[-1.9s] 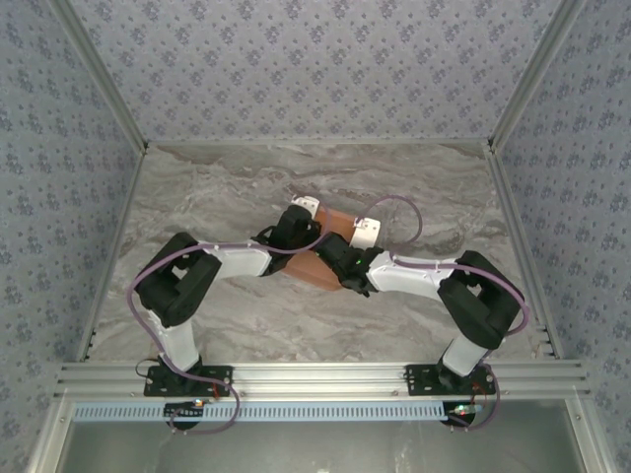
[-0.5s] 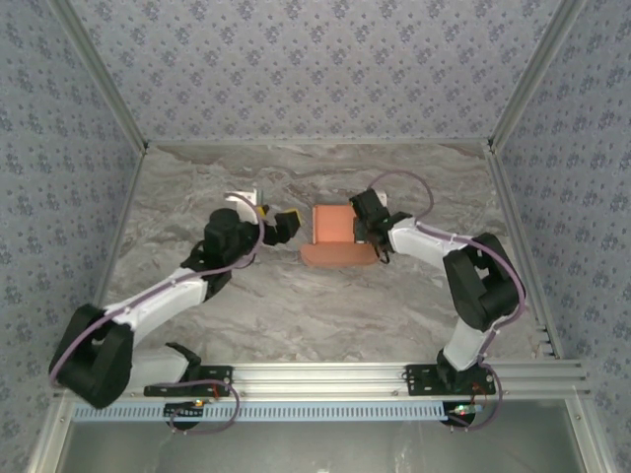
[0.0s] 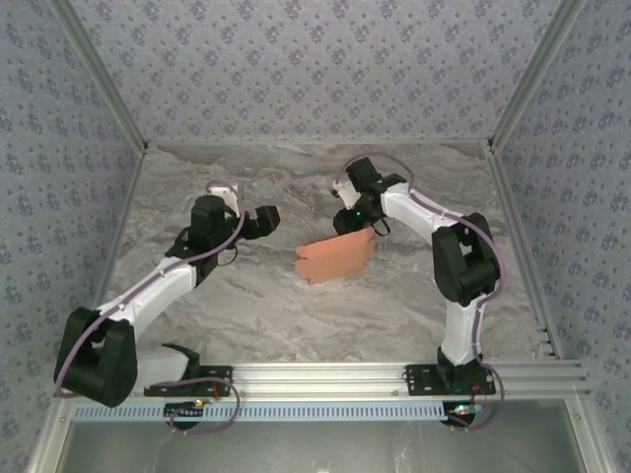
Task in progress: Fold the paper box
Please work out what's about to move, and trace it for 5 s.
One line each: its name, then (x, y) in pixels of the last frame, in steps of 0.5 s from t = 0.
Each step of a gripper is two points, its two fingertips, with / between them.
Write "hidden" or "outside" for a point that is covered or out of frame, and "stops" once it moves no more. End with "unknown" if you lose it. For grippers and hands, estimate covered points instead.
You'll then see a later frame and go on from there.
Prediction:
orange paper box: (336, 256) (338, 260) (338, 260) (332, 246) (327, 242) (325, 246) (326, 248) (325, 248) (323, 245) stops
robot's left gripper: (248, 215)/(275, 210) (269, 232)/(291, 226) (257, 224)/(284, 215) (250, 234)/(277, 223) (239, 232)/(267, 221) (235, 235)/(263, 223) (235, 235)/(263, 224) (232, 238)/(261, 230) (257, 243)/(284, 245) (266, 225)/(291, 237) (280, 216)/(293, 222)
robot's right gripper: (340, 230)/(353, 223) (390, 191)/(411, 202) (348, 243)/(365, 271) (351, 242)/(355, 247) (349, 214)/(354, 213) (340, 216)/(352, 204) (334, 231)/(343, 223) (336, 226)/(337, 224) (325, 227)/(329, 206) (353, 242)/(378, 224) (351, 223)/(363, 218)

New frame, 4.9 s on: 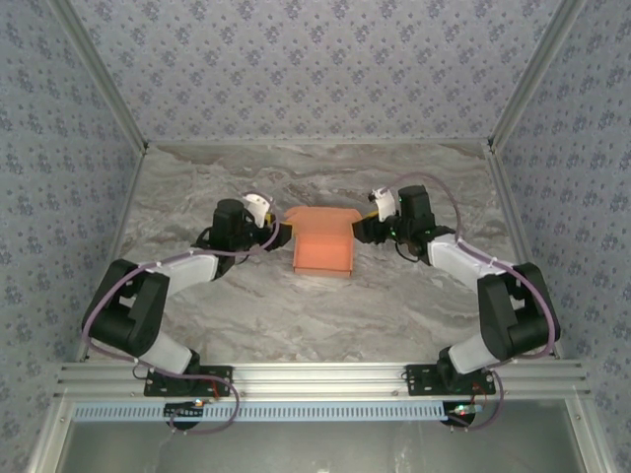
orange paper box: (323, 241) (323, 242) (326, 245) (327, 245) (327, 243) (324, 239) (317, 232) (318, 226) (324, 232) (325, 249) (325, 253)
robot's left gripper: (276, 218)/(292, 225) (290, 223)/(295, 225) (299, 224)/(302, 224) (299, 232)/(301, 232) (296, 227)/(298, 227) (296, 226)/(297, 227) (289, 217)/(294, 218) (289, 213)/(303, 213) (296, 223)/(305, 222) (299, 244)/(309, 245) (294, 244)/(311, 250)
robot's right gripper: (352, 225)/(365, 219) (347, 228)/(357, 224) (341, 232)/(351, 230) (351, 228)/(369, 225) (361, 232)/(380, 228) (352, 230)/(358, 228) (345, 220)/(346, 219) (343, 207)/(344, 207) (347, 215)/(348, 215) (350, 232)/(353, 231) (348, 242)/(358, 240)

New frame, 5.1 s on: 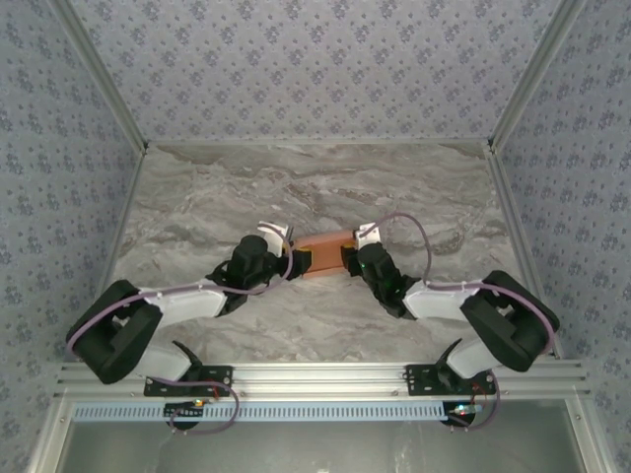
robot's left gripper: (293, 244)/(310, 251) (250, 236)/(278, 241) (272, 207)/(299, 210) (283, 244)/(304, 250) (287, 242)/(307, 251) (293, 239)/(306, 242) (295, 240)/(300, 240) (297, 233)/(301, 233) stops
robot's right gripper: (347, 244)/(362, 241) (361, 242)/(385, 236) (357, 201)/(380, 200) (351, 238)/(372, 234) (352, 245)/(372, 241) (344, 237)/(359, 243) (340, 238)/(353, 247) (348, 242)/(366, 235) (342, 259)/(355, 230) (353, 271)/(353, 236) (341, 261)/(335, 240)

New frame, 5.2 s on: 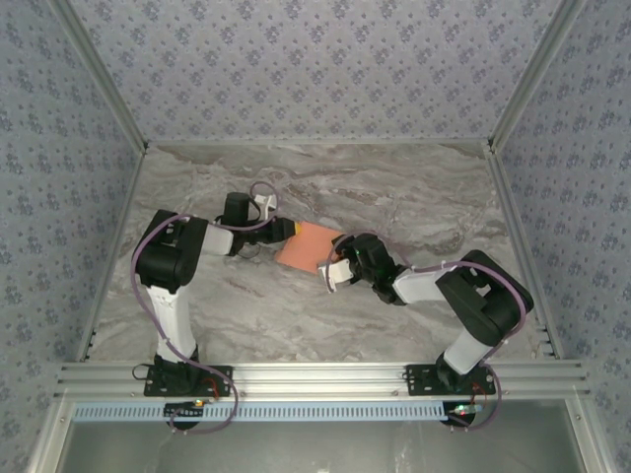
robot's left gripper: (295, 231)/(299, 230) (273, 217)/(279, 213) (259, 213)/(268, 212) (265, 223)/(278, 224) (264, 210)/(290, 224) (286, 218)/(301, 230) (290, 226)/(299, 233) (294, 227)/(302, 231) (296, 225)/(305, 227) (300, 229)/(308, 231) (295, 231)/(306, 234)
robot's right gripper: (338, 257)/(334, 243) (340, 259)/(340, 244) (339, 259)/(340, 242) (338, 263)/(340, 240) (349, 229)/(375, 207) (342, 237)/(361, 238) (339, 239)/(354, 240) (339, 237)/(351, 239) (343, 236)/(352, 237) (350, 241)/(355, 241) (351, 243)/(352, 243)

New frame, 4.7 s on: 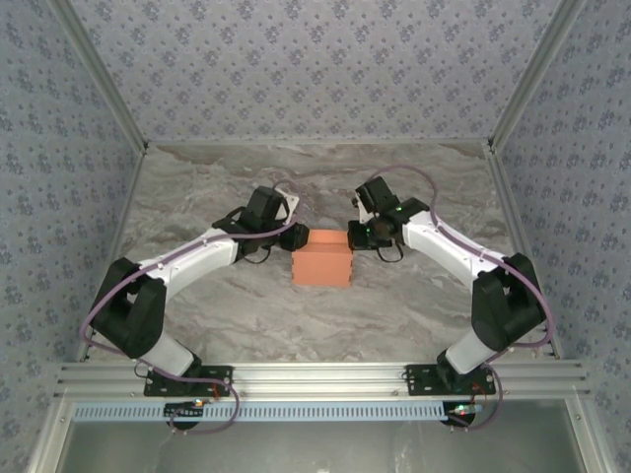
orange paper box: (322, 258) (320, 253) (322, 240) (324, 228) (326, 223) (326, 222) (326, 222) (326, 222) (325, 224) stops
robot's left gripper: (297, 233)/(306, 235) (295, 227)/(307, 230) (290, 220)/(304, 223) (281, 219)/(296, 223) (284, 216)/(297, 221) (287, 203)/(298, 210) (302, 203)/(304, 205) (303, 208)/(308, 213) (271, 200)/(291, 217) (292, 201)/(297, 207) (296, 210)/(298, 212)
robot's right gripper: (352, 243)/(354, 243) (351, 238)/(352, 238) (352, 222)/(353, 222) (356, 221)/(357, 221) (355, 220)/(356, 220) (357, 219)/(357, 219) (356, 219)/(357, 219) (356, 219)/(356, 219) (359, 221)/(360, 221) (354, 223)/(354, 223) (353, 222)/(354, 222)

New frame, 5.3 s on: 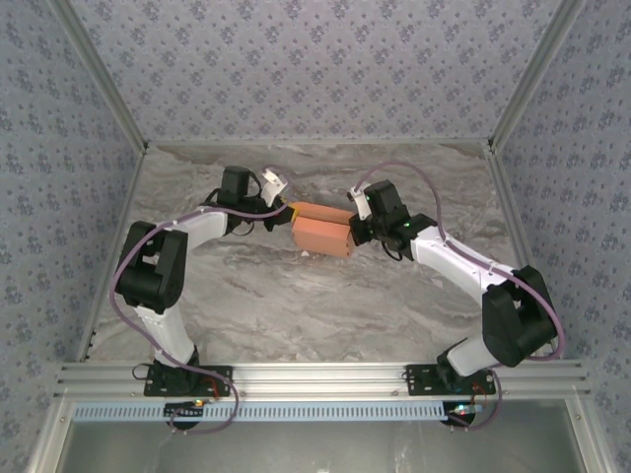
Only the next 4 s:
orange paper box: (322, 230) (330, 229) (334, 230) (335, 236) (341, 230) (345, 232) (351, 237) stops
robot's left gripper: (298, 211)/(298, 211) (303, 213)/(303, 213) (308, 214)/(308, 214) (310, 218)/(310, 218) (311, 221)/(311, 221) (315, 223)/(315, 223) (320, 227)/(320, 227) (323, 229)/(323, 229) (327, 229)/(327, 229)
robot's right gripper: (354, 222)/(354, 222) (358, 221)/(358, 220) (362, 215)/(363, 215) (359, 224)/(365, 224) (351, 216)/(376, 210) (358, 244)/(366, 208) (357, 238)/(349, 202) (357, 242)/(347, 207) (355, 246)/(344, 212)

